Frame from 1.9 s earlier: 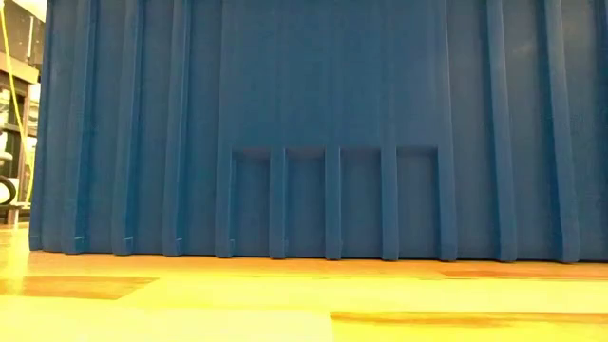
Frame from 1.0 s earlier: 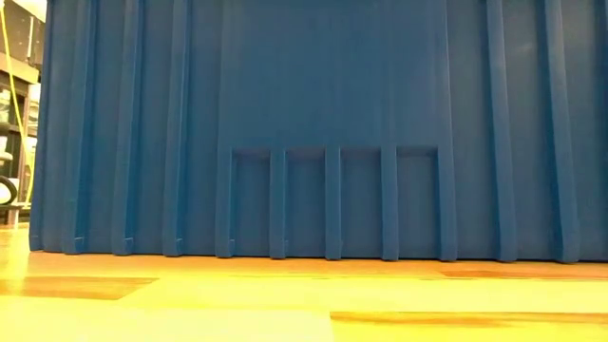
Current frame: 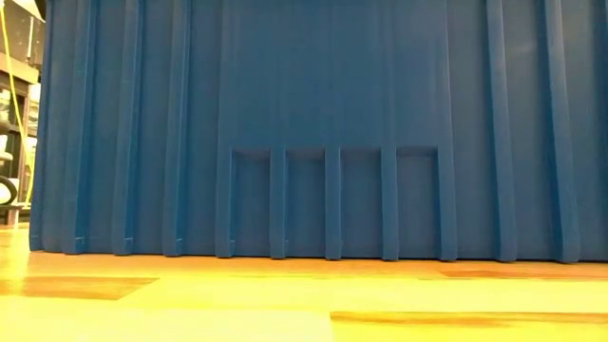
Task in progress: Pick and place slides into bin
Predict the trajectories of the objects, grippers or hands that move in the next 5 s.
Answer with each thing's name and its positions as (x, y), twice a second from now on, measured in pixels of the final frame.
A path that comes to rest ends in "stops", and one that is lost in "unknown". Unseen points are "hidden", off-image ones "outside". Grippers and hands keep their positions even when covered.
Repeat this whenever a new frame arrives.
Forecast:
blue ribbed plastic bin: (325, 125) (325, 125) (320, 125) (319, 125) (316, 125) (313, 125) stops

